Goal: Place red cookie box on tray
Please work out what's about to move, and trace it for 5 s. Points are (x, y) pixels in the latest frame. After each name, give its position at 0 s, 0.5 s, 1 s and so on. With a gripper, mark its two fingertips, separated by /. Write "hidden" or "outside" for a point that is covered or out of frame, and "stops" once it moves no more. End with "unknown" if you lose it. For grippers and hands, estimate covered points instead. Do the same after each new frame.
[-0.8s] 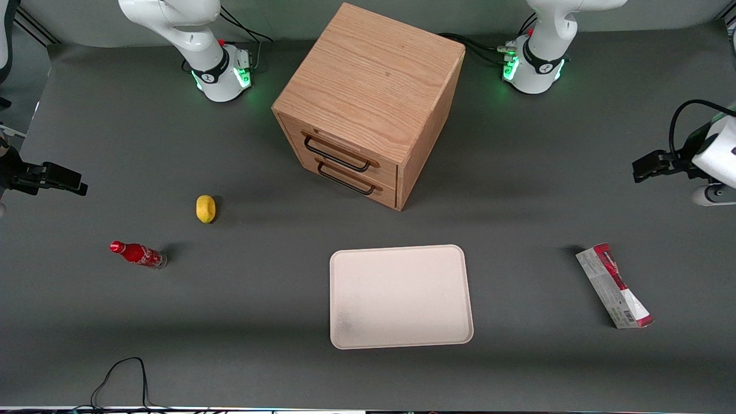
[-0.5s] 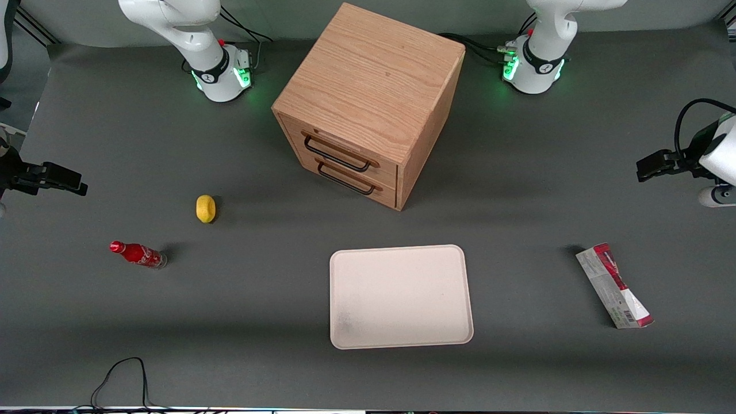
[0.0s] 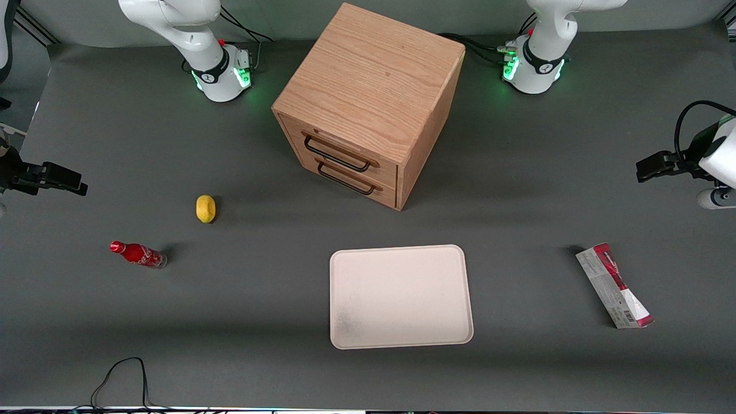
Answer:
gripper: (639, 179)/(689, 175) (640, 180)/(691, 176) (640, 181)/(690, 177) (654, 193)/(703, 185) (706, 211)/outside (695, 220)/outside (634, 280)/(665, 262) (600, 294)/(629, 278) (600, 293)/(630, 277) (608, 289)/(625, 280) (616, 284)/(617, 284)

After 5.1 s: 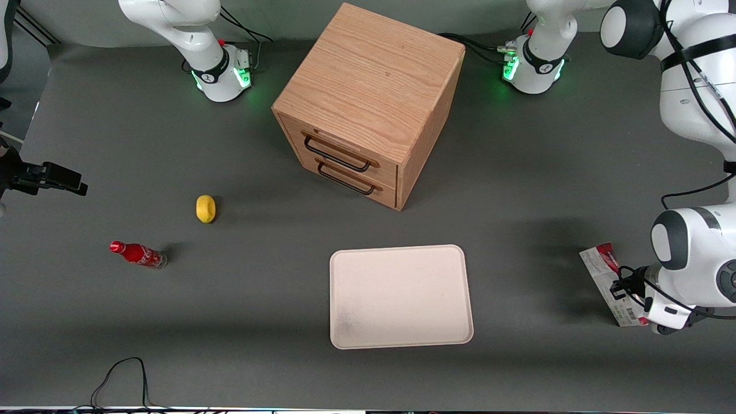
red and white cookie box: (618, 285) (642, 269) (680, 233) (641, 242) (518, 258) (469, 281) (462, 287) (459, 288) stops
gripper: (616, 284)/(617, 284) (639, 269)/(640, 269) (684, 228)/(685, 227) (639, 242)/(640, 241) (516, 255)/(518, 255) (469, 279)/(470, 279) (460, 287)/(461, 287) (457, 289)/(458, 289) (448, 290)/(466, 287) (443, 292)/(477, 287) (519, 287)/(558, 279)

